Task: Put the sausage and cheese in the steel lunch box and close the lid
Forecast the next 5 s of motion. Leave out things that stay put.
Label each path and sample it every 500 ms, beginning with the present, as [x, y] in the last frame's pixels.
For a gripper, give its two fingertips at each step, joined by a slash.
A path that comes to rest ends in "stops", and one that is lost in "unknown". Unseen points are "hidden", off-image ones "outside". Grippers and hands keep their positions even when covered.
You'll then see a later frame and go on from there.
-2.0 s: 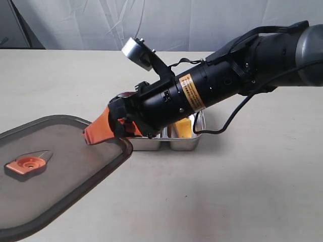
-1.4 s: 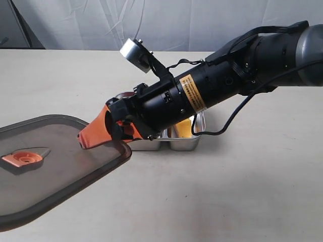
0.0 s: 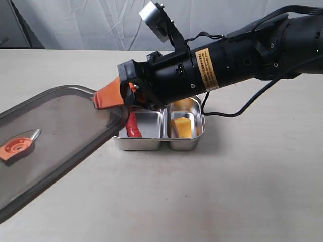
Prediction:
dark transparent lid with orange valve: [27, 150] [21, 146] [19, 145] [7, 143] [8, 151] [0, 102] [0, 121] [5, 136] [17, 147] [22, 152] [23, 143]
robot's right gripper: [87, 104]/[100, 107] [62, 113]/[90, 113] [68, 117]/[93, 115] [67, 134]/[88, 129] [43, 168]/[90, 147] [12, 226]/[62, 190] [13, 231]/[60, 188] [53, 166]/[88, 149] [52, 131]/[88, 141] [31, 127]/[74, 137] [49, 132]/[68, 135]

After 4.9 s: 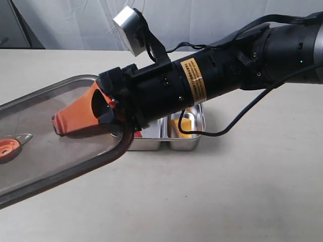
dark transparent lid with orange valve: [19, 146] [40, 132] [131, 77] [144, 91] [155, 102] [154, 95] [151, 100] [151, 106] [153, 110] [156, 112] [162, 116]
steel lunch box: [156, 122] [156, 122] [156, 122] [156, 122] [156, 122] [156, 122] [156, 122] [156, 123] [155, 124] [158, 126] [164, 129]
robot's left gripper: outside outside outside/[10, 89] outside/[25, 55] [22, 73]/[44, 63] [33, 70]/[55, 63] [40, 68]/[60, 61] [67, 69]/[82, 68] [104, 85]/[108, 86] [128, 98]/[128, 98] [134, 98]/[135, 98]
robot's right gripper: [46, 130]/[65, 134] [81, 100]/[93, 106] [137, 45]/[144, 55] [167, 69]/[172, 78] [169, 81]/[173, 89] [170, 73]/[173, 82] [165, 82]/[169, 90] [167, 101]/[173, 108] [168, 107]/[174, 115] [171, 112]/[178, 119] [173, 119]/[192, 128]

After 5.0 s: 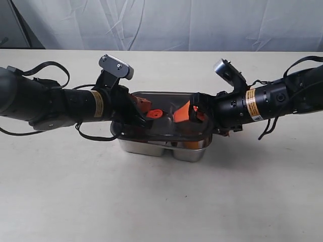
robot's left gripper: [134, 98]/[135, 98] [135, 98]/[135, 98] [135, 96]/[135, 97] [134, 100]/[134, 100] [134, 100]/[134, 100] [134, 100]/[134, 100] [132, 73]/[132, 73] [117, 29]/[118, 29] [49, 94]/[49, 95] [19, 104]/[19, 104] outside
robot's right gripper: [173, 119]/[192, 128] [183, 110]/[201, 115] [186, 104]/[204, 110] [208, 86]/[225, 95] [207, 123]/[207, 123] [208, 137]/[208, 137] [216, 110]/[216, 110] [244, 97]/[244, 97] [256, 130]/[256, 130] [223, 176]/[223, 176] [222, 180]/[222, 180]

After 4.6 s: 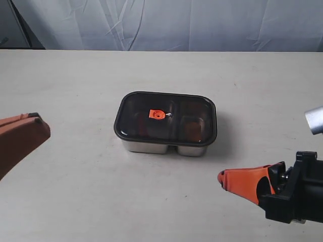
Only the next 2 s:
robot's left gripper: [19, 104]/[19, 104] outside outside stops
robot's right gripper: [222, 178]/[222, 178] [221, 180]/[221, 180] [240, 106]/[240, 106] outside outside

